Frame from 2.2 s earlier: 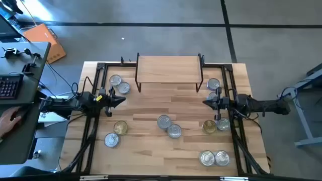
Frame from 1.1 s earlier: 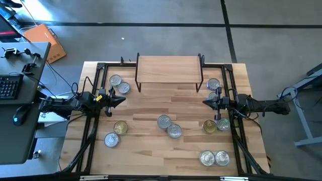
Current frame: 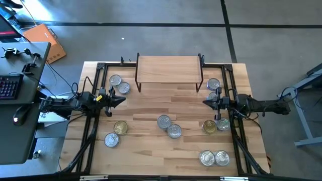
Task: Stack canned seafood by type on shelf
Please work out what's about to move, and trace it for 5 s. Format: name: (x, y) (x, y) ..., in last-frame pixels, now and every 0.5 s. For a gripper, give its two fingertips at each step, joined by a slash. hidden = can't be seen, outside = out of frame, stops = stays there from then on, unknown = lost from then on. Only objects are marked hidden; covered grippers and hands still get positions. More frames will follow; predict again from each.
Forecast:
robot's left gripper: (126, 99)/(126, 99) (126, 99)/(126, 99) (126, 99)/(126, 99) (126, 99)/(126, 99) (126, 98)/(126, 98) (125, 100)/(125, 100) (130, 107)/(130, 107) (145, 112)/(145, 112) (157, 119)/(157, 119) (159, 126)/(159, 126) (160, 128)/(160, 128)
robot's right gripper: (202, 102)/(202, 102) (204, 102)/(204, 102) (195, 111)/(195, 106) (186, 124)/(185, 115) (180, 136)/(179, 126) (177, 131)/(178, 122) (183, 133)/(184, 123) (183, 135)/(185, 126) (181, 135)/(183, 126) (179, 134)/(181, 125) (178, 134)/(179, 125)

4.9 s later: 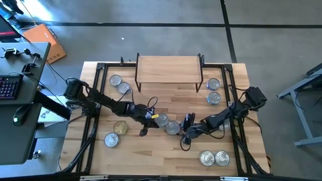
silver pull-tab seafood can: (172, 128) (169, 131) (167, 135) (167, 134) (164, 130) (164, 131) (164, 132) (164, 134) (162, 133) (160, 133) (158, 130)
robot's left gripper: (159, 128)/(159, 128) (161, 131)/(161, 131) (159, 138)/(159, 138) (162, 139)/(162, 139) (166, 139)/(166, 139) (155, 138)/(155, 138) (157, 130)/(157, 130) (159, 130)/(159, 130) (160, 128)/(160, 128) (162, 127)/(162, 127) (153, 126)/(153, 126)
robot's right gripper: (178, 134)/(180, 125) (176, 139)/(176, 129) (174, 143)/(174, 131) (170, 140)/(170, 128) (167, 140)/(168, 128) (168, 141)/(168, 131) (167, 140)/(167, 129) (166, 139)/(166, 128) (164, 138)/(165, 127) (166, 139)/(168, 129) (168, 140)/(169, 129)

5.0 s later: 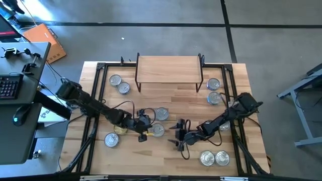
silver pull-tab seafood can: (157, 130) (150, 129) (155, 131) (163, 132) (170, 133) (175, 130) (176, 129) (176, 128) (176, 128) (175, 129) (173, 129)
robot's left gripper: (152, 126)/(152, 126) (157, 134)/(157, 134) (159, 137)/(159, 137) (159, 136)/(159, 136) (161, 138)/(161, 138) (162, 136)/(162, 136) (164, 135)/(164, 135) (168, 128)/(166, 134) (170, 127)/(168, 134) (176, 124)/(175, 130) (168, 127)/(167, 131)
robot's right gripper: (168, 140)/(168, 130) (162, 141)/(160, 133) (166, 146)/(165, 139) (167, 147)/(166, 140) (170, 140)/(170, 140) (175, 135)/(175, 135) (175, 133)/(175, 133) (174, 132)/(174, 132) (173, 132)/(173, 132) (173, 132)/(173, 132) (170, 138)/(170, 134)

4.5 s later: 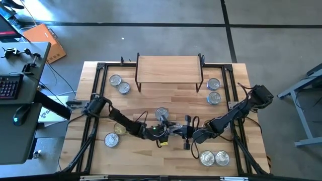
silver pull-tab seafood can: (175, 129) (173, 129) (172, 129) (172, 129) (176, 124) (188, 103) (187, 75) (189, 64) (192, 64) stops
robot's left gripper: (176, 124)/(175, 130) (168, 127)/(167, 131) (167, 126)/(167, 130) (167, 126)/(167, 130) (160, 121)/(160, 126) (154, 117)/(155, 122) (155, 114)/(157, 119) (155, 114)/(157, 120) (155, 114)/(157, 120) (155, 116)/(157, 121) (155, 119)/(156, 124)
robot's right gripper: (173, 132)/(173, 132) (170, 138)/(170, 134) (169, 138)/(168, 129) (169, 133)/(169, 129) (178, 132)/(179, 128) (187, 106)/(189, 102) (184, 69)/(185, 66) (189, 67)/(190, 63) (188, 68)/(190, 61) (188, 64)/(192, 59) (172, 103)/(174, 97)

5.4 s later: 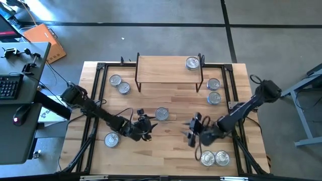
silver can with teal label: (162, 114) (162, 114) (162, 114) (161, 112) (161, 110) (160, 112) (159, 114) (161, 116) (162, 118) (165, 121) (171, 109)
robot's left gripper: (156, 118)/(158, 123) (159, 122)/(160, 128) (160, 123)/(160, 129) (161, 119)/(160, 124) (164, 115)/(163, 119) (161, 114)/(161, 115) (160, 120)/(160, 120) (161, 124)/(161, 124) (161, 125)/(161, 125) (166, 128)/(166, 128) (172, 108)/(172, 108)
robot's right gripper: (180, 131)/(182, 124) (202, 138)/(205, 131) (205, 134)/(208, 128) (202, 134)/(205, 127) (201, 133)/(204, 126) (200, 131)/(203, 125) (200, 131)/(203, 124) (199, 129)/(202, 123) stops

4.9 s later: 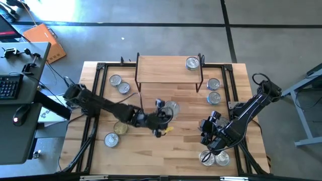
silver can with teal label: (171, 109) hidden hidden hidden hidden hidden (145, 59) stops
robot's left gripper: (172, 115)/(172, 115) (162, 73)/(162, 73) (153, 60)/(153, 60) (150, 61)/(150, 61) (148, 60)/(150, 63) (156, 69)/(158, 73) (165, 109)/(165, 114) (166, 123)/(165, 128) stops
robot's right gripper: (198, 127)/(201, 121) (198, 127)/(201, 121) (198, 127)/(201, 121) (199, 128)/(201, 121) (199, 128)/(201, 121) (199, 128)/(201, 122) (199, 132)/(202, 125) (198, 133)/(200, 126) (205, 146)/(207, 139) (204, 149)/(206, 140) (209, 151)/(211, 143)

